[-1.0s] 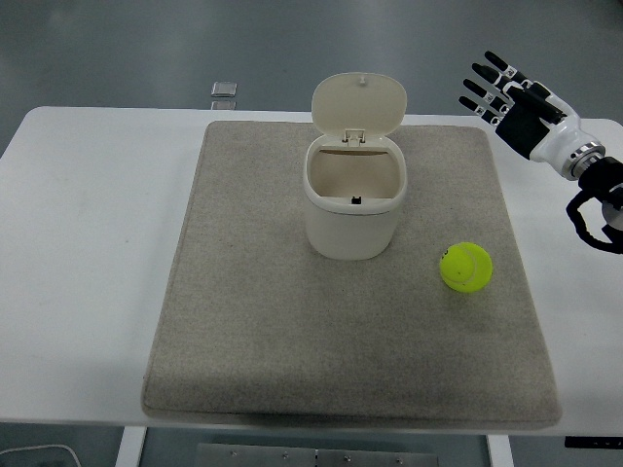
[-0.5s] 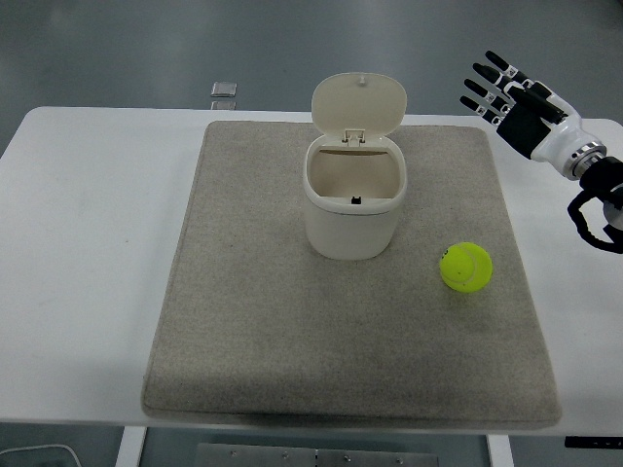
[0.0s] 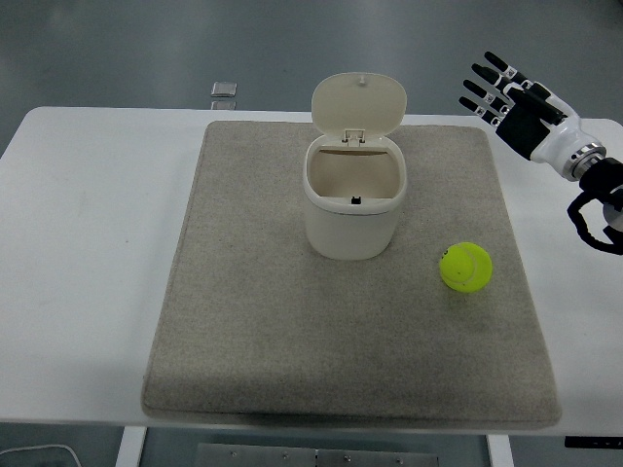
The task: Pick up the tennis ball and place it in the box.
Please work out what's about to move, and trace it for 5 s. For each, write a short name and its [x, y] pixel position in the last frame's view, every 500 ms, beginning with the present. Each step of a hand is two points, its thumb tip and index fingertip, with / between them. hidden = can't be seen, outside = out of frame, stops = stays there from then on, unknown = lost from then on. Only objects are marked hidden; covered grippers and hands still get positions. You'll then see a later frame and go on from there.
yellow tennis ball: [465, 267] [465, 267] [465, 267] [465, 267] [465, 267] [465, 267] [465, 267] [465, 267] [465, 266] [464, 264] [460, 236]
black and white robot hand: [510, 92]/[487, 55] [505, 98]/[484, 57] [497, 99]/[484, 55] [482, 124]/[487, 81] [488, 187]/[476, 129] [495, 252]/[466, 192] [483, 277]/[452, 215] [466, 296]/[434, 234] [466, 296]/[435, 235] [465, 290]/[437, 244] [459, 262]/[433, 217]

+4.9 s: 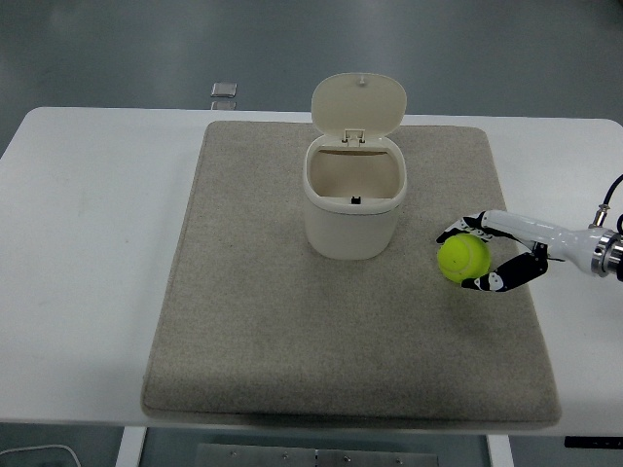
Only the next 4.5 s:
yellow tennis ball: [463, 259] [450, 170] [390, 156] [375, 160] [367, 181] [360, 193] stops
black and white robot hand: [462, 284]/[437, 241] [447, 198]/[421, 148] [389, 184]/[360, 132] [374, 184]/[349, 133] [377, 193]/[350, 130] [395, 199]/[362, 133] [440, 175]/[415, 116] [461, 133]/[462, 89] [492, 124]/[466, 85] [510, 114]/[483, 77]

